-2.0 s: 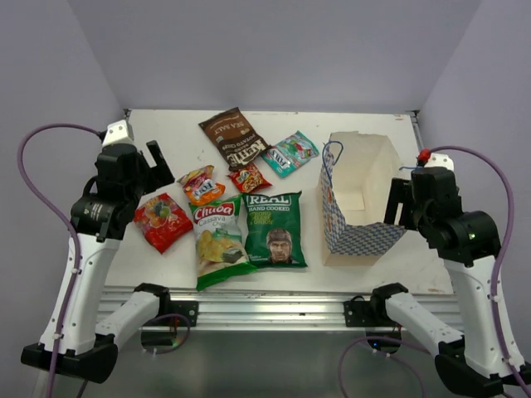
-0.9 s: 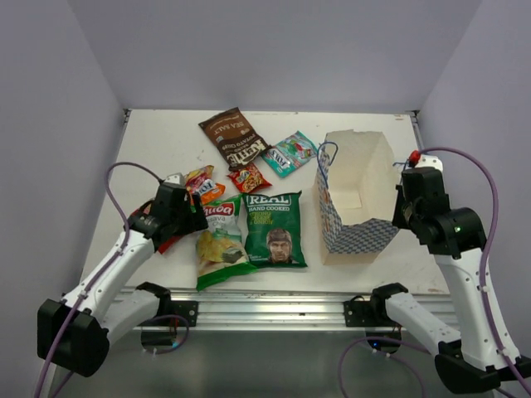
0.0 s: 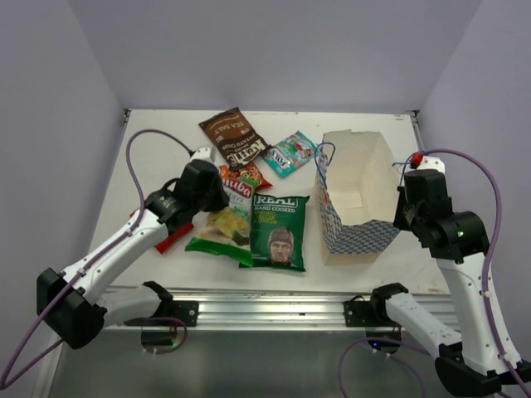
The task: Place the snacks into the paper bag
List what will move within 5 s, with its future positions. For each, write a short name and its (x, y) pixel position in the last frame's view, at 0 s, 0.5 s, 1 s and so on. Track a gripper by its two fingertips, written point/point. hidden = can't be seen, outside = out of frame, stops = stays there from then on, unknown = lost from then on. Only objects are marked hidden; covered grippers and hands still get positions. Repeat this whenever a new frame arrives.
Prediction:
green Chuba cassava chips bag: (227, 221) (315, 106) (369, 167) (367, 176) (365, 187) (363, 199) stops
dark green REAL chips bag: (275, 232) (275, 232) (275, 232) (275, 232) (275, 232) (275, 232) (268, 221) (314, 124) (358, 138) (360, 213) (357, 226)
robot's left gripper: (227, 198)/(227, 198) (316, 74)/(316, 74) (371, 149)/(371, 149) (367, 140)/(393, 149) (238, 168)/(264, 165) (250, 233)/(273, 239) (269, 230)/(269, 230) (304, 86)/(304, 86) (366, 175)/(366, 175) (341, 165)/(371, 184) (161, 173)/(191, 164)

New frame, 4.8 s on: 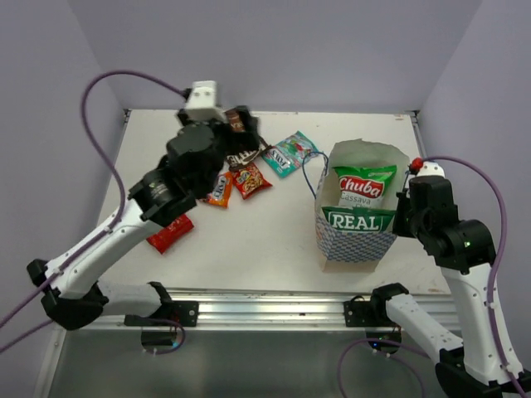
large red candy bag: (161, 222) (161, 221) (180, 195) (316, 160) (357, 189) (349, 212) (349, 211) (349, 210) (348, 210) (349, 216) (349, 216)
orange Fox's candy bag: (209, 186) (209, 186) (209, 186) (209, 186) (209, 186) (209, 186) (210, 185) (210, 177) (284, 88) (354, 164) (370, 184)
robot's left gripper: (224, 121)/(261, 120) (154, 216)/(182, 207) (169, 204)/(170, 203) (312, 84)/(312, 84) (345, 186)/(366, 202) (226, 104)/(262, 103) (192, 189)/(218, 190) (201, 185)/(201, 185) (278, 102)/(279, 102) (342, 183)/(360, 195) (247, 81)/(281, 81)

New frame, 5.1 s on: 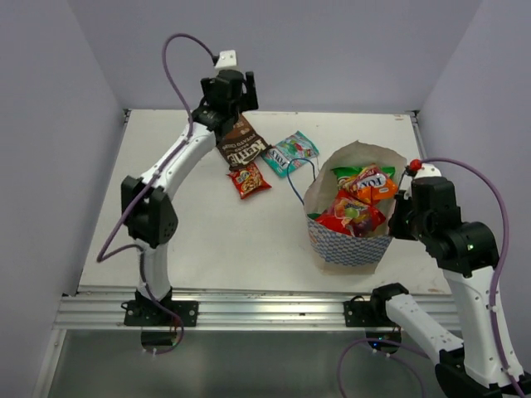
green Chuba cassava chips bag: (360, 201) (362, 201) (362, 201) (362, 201) (362, 201) (365, 203) (371, 206) stops
orange Fox's candy bag: (369, 185) (372, 184) (372, 185) (371, 185) (371, 186) (372, 188) (378, 189) stops
brown Kettle chips bag: (235, 138) (235, 138) (239, 132) (281, 121) (361, 163) (350, 185) (363, 184) (360, 187) stops
small red snack packet: (249, 180) (249, 180) (251, 183) (251, 183) (251, 183) (251, 183) (251, 183) (251, 183) (251, 183) (251, 181) (262, 173)
robot's left gripper: (223, 100)/(251, 97) (219, 148)/(241, 147) (229, 151)/(229, 151) (280, 87)/(280, 87) (350, 178)/(350, 178) (337, 183)/(339, 184) (352, 183)/(355, 184) (327, 128)/(363, 143) (230, 157)/(258, 156) (238, 175)/(263, 178) (258, 150)/(259, 150)

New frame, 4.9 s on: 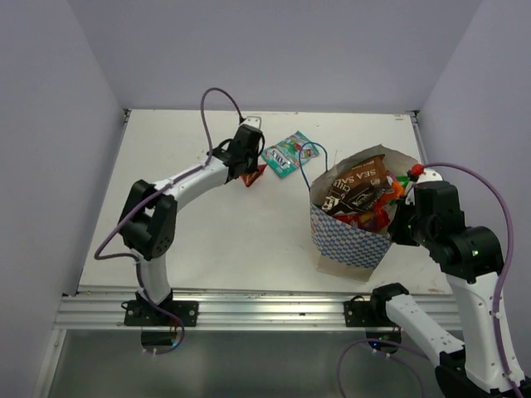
brown Kettle chips bag: (358, 187) (363, 198) (366, 206) (365, 206) (363, 205) (363, 205) (361, 204) (358, 202) (357, 209) (355, 210) (353, 207)
small red snack packet: (251, 171) (333, 187) (380, 197) (374, 197) (371, 196) (370, 196) (368, 195) (364, 192) (353, 199) (342, 196) (341, 194)
teal Fox's candy bag: (290, 153) (290, 153) (290, 153) (290, 153) (291, 153) (292, 153) (289, 153) (367, 80) (387, 194) (383, 204) (378, 202)
robot's left gripper: (251, 163)/(252, 163) (368, 130)/(369, 131) (385, 210)/(386, 211) (338, 137)/(371, 156) (256, 137)/(282, 139) (267, 158)/(290, 162) (277, 157)/(278, 157) (338, 86)/(338, 86) (374, 202)/(374, 202) (361, 208)/(365, 211) (302, 147)/(342, 160)

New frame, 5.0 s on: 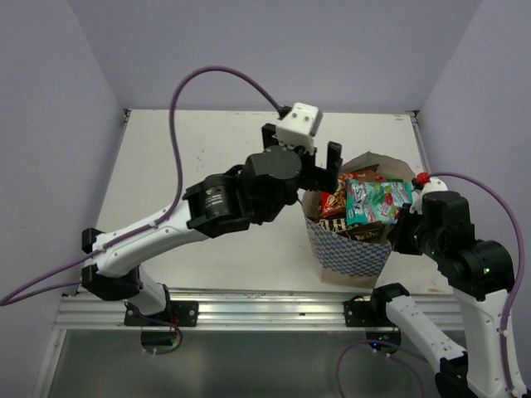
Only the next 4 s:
blue checkered paper bag: (356, 219) (356, 219) (356, 219) (356, 219) (355, 219) (338, 211) (299, 200) (280, 204) (279, 205)
large red candy bag: hidden hidden hidden hidden hidden hidden (300, 204) (277, 209) (272, 213)
brown Kettle chips bag: (353, 207) (353, 207) (353, 207) (351, 207) (350, 206) (339, 193) (306, 178) (284, 187) (279, 190)
small red snack packet: (341, 194) (341, 194) (341, 194) (341, 192) (338, 190) (326, 177) (296, 163) (272, 168) hidden
teal Fox's candy bag: (378, 202) (378, 202) (378, 202) (375, 198) (374, 196) (355, 177) (318, 161) (291, 165) (293, 167)
robot's left gripper: (302, 147)/(342, 160) (290, 171)/(326, 181) (296, 189)/(329, 200) (309, 197)/(319, 201) (311, 196)/(311, 196) (300, 185)/(300, 185) (273, 170)/(273, 170) (243, 178)/(247, 178) (220, 152)/(255, 148)
robot's right gripper: (390, 235)/(390, 235) (389, 235)/(390, 235) (390, 235)/(390, 235) (390, 235)/(390, 235) (389, 235)/(390, 235) (377, 208)/(378, 208) (332, 193)/(333, 193) (305, 197)/(311, 195) (313, 179)/(337, 173)

